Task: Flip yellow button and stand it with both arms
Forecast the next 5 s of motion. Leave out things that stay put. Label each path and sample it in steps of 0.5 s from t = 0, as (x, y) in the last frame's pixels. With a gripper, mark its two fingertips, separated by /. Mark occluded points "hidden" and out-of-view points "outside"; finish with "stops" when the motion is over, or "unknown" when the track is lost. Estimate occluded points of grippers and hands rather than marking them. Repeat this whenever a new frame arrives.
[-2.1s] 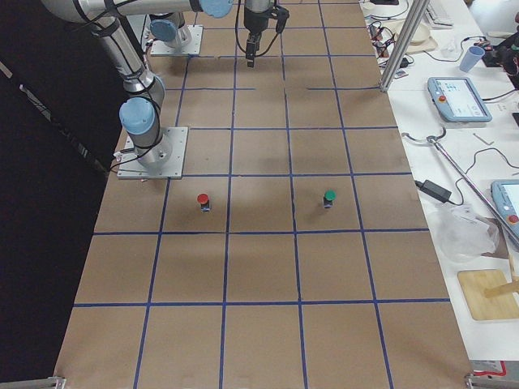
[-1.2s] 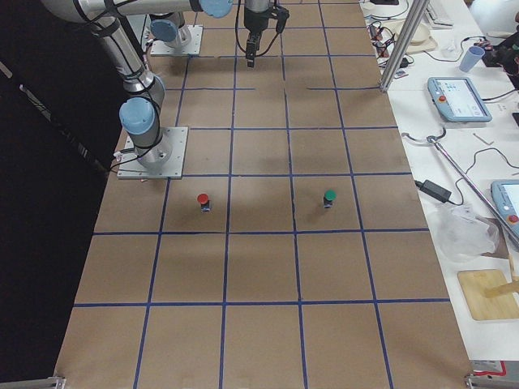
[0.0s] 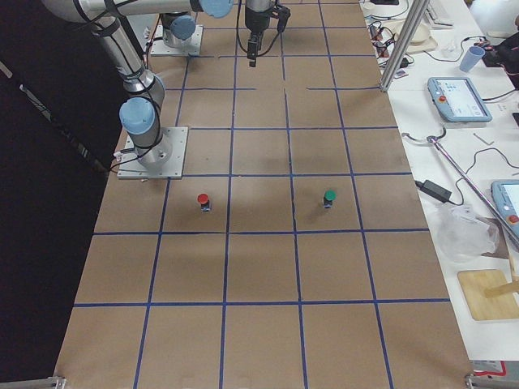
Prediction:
robot's left gripper: outside outside outside outside/(254, 1) (267, 1)/(255, 5) (266, 2)/(256, 7) (264, 4)/(257, 7) (263, 3)/(259, 5) (268, 1)/(264, 3) outside outside
robot's right gripper: (258, 51)/(252, 66) (259, 51)/(253, 66) (260, 51)/(254, 66) (260, 51)/(255, 66) (260, 51)/(255, 66) (260, 51)/(255, 66) (259, 50)/(254, 66) (258, 48)/(251, 63) (264, 36)/(249, 51) (267, 28)/(249, 44) (274, 17)/(253, 30)

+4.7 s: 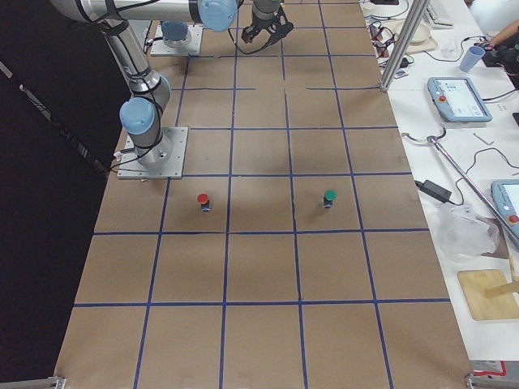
robot's right gripper: (270, 25)/(251, 40) (278, 14)/(255, 26) (285, 11)/(260, 18) outside/(262, 2) outside outside outside outside outside outside outside

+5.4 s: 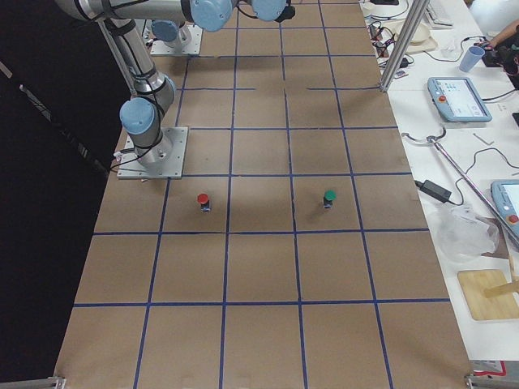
yellow push button: hidden hidden (259, 62) (261, 91) (264, 126) (267, 161) (270, 189) (270, 192) stops
robot's right gripper: outside outside/(278, 0) (269, 45)/(261, 53) (265, 88)/(263, 98) (270, 129)/(271, 138) (271, 162)/(272, 172) (269, 181)/(271, 191) (270, 187)/(272, 197) stops

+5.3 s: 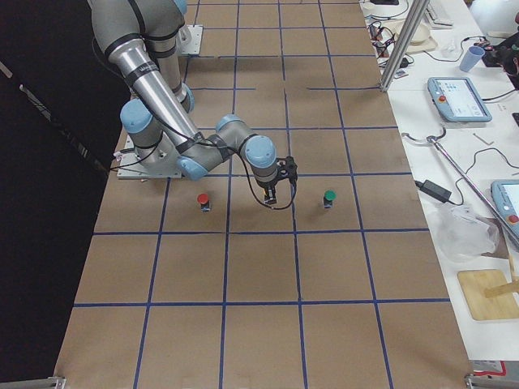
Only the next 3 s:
robot's right gripper: (269, 183)/(272, 199) (266, 178)/(269, 200) (257, 134)/(254, 156) (255, 91)/(250, 111) (259, 67)/(255, 85) (253, 54)/(251, 70) (261, 57)/(259, 72)

